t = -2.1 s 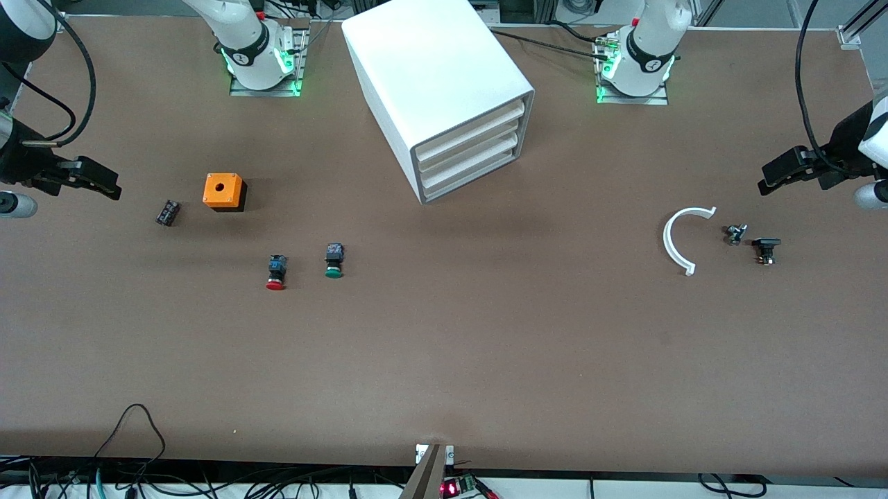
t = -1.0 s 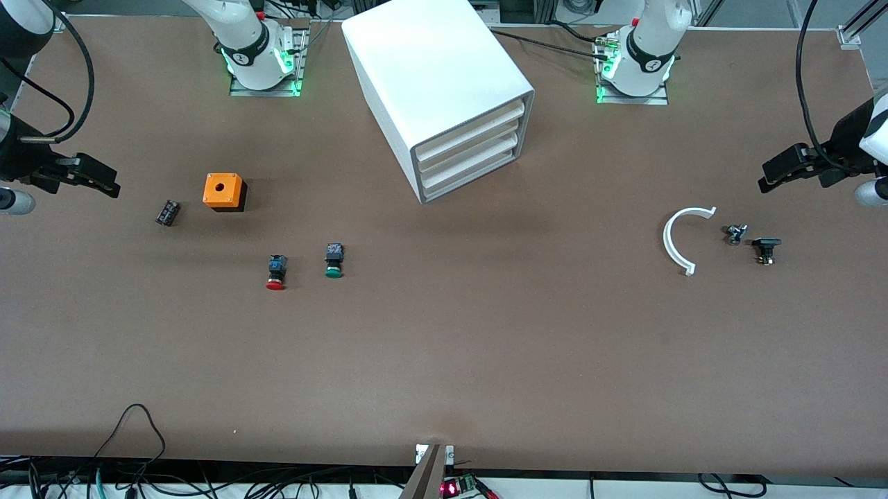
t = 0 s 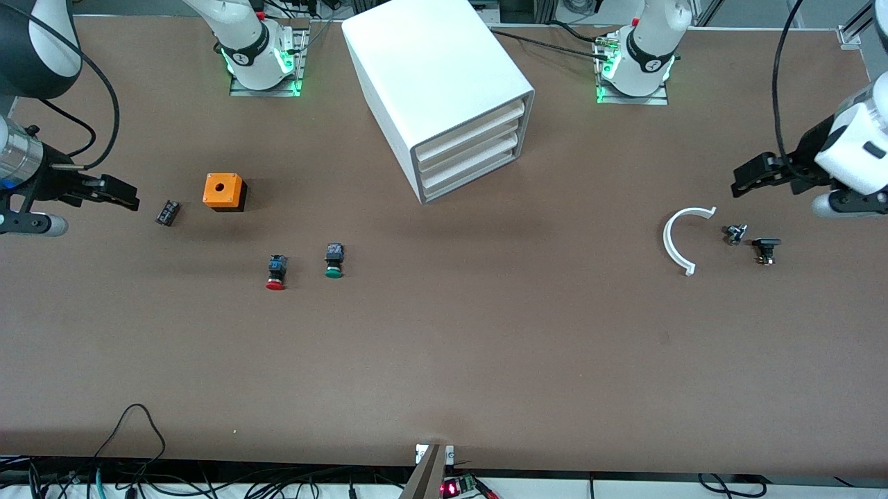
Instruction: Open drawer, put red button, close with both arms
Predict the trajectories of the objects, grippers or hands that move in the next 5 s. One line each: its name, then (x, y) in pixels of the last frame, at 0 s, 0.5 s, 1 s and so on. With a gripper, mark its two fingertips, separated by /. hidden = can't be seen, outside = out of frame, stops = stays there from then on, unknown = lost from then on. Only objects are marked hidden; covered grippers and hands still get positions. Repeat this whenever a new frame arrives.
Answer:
white drawer: (451, 109) (451, 109) (451, 109) (451, 109) (451, 109) (451, 109) (451, 109) (454, 114) (473, 146) (482, 163) (490, 180)
robot's left gripper: (735, 192)/(790, 190) (697, 203)/(745, 202) (647, 209)/(688, 216) (578, 202)/(606, 207) (522, 178)/(541, 188) (499, 148)/(512, 161) (484, 133)/(495, 145) (485, 136)/(488, 140) (514, 181)/(517, 185) (528, 217)/(534, 223) (547, 229)/(565, 246)
robot's right gripper: (82, 202)/(134, 205) (109, 216)/(158, 218) (154, 238)/(201, 236) (189, 255)/(234, 252) (223, 270)/(263, 267) (240, 273)/(277, 272) (253, 271)/(289, 270) (256, 270)/(292, 268) (264, 269)/(289, 268) (277, 269)/(290, 268) (274, 284)/(287, 282)

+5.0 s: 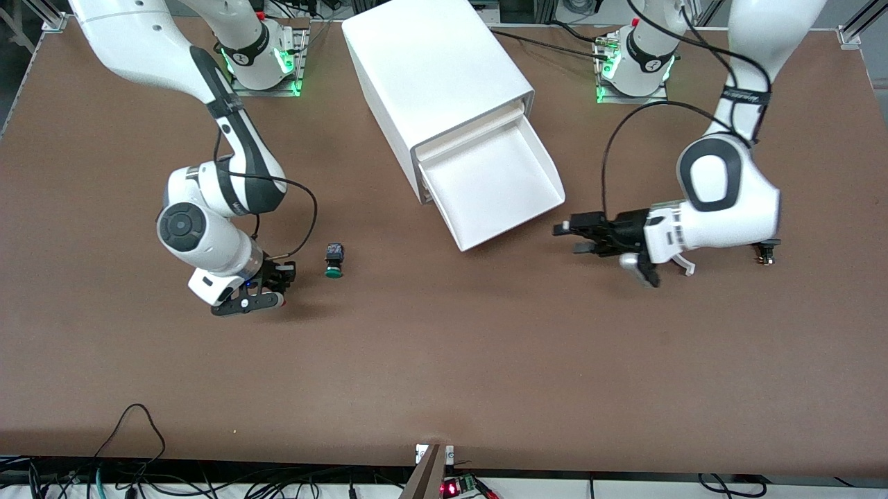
red push button: (277, 284) (302, 291) (372, 252) (450, 203) (481, 182) (484, 183) stops
robot's left gripper: (553, 232)/(571, 249) (626, 241)/(648, 259) (718, 214)/(758, 239) (764, 198)/(816, 215) (767, 196)/(822, 204) (769, 199)/(823, 201) (773, 199)/(827, 200) (768, 199)/(823, 201) (767, 200)/(821, 202) (672, 223)/(720, 222) (587, 248)/(629, 241)
robot's right gripper: (272, 285)/(285, 283) (281, 297)/(297, 290) (371, 263)/(382, 249) (452, 221)/(454, 205) (476, 189)/(471, 175) (475, 202)/(470, 189) (481, 198)/(476, 186) (484, 193)/(478, 177) (487, 201)/(479, 164) (449, 214)/(457, 173) (333, 267)/(375, 235)

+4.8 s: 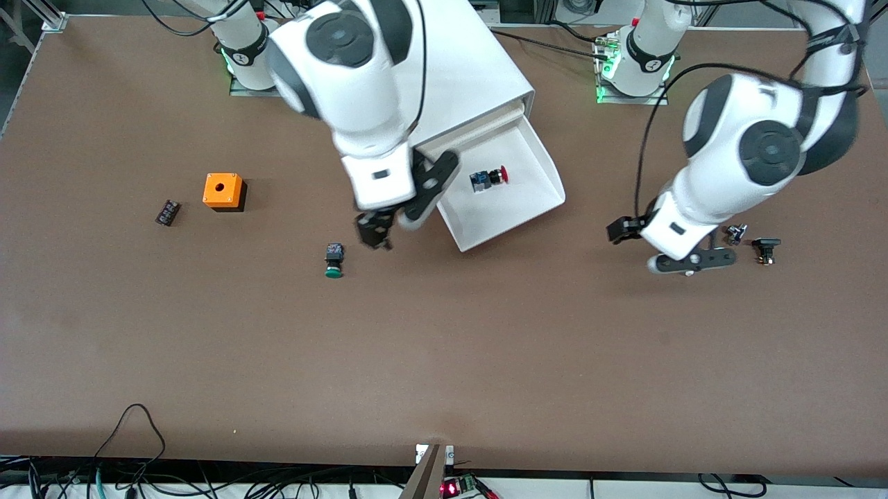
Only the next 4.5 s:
white drawer: (491, 182) (491, 182) (486, 175) (465, 137) (459, 126) (455, 117) (451, 109) stops
robot's left gripper: (615, 240)/(659, 235) (543, 251)/(581, 240) (505, 232)/(540, 220) (478, 201)/(513, 193) (461, 175)/(496, 171) (461, 170)/(496, 166) (497, 213)/(534, 203) (581, 225)/(623, 212) (704, 198)/(756, 190) (762, 191)/(819, 192)
robot's right gripper: (384, 247)/(414, 209) (272, 275)/(324, 262) (190, 244)/(244, 251) (124, 210)/(177, 222) (64, 206)/(115, 213) (63, 179)/(114, 185) (61, 163)/(113, 168) stops

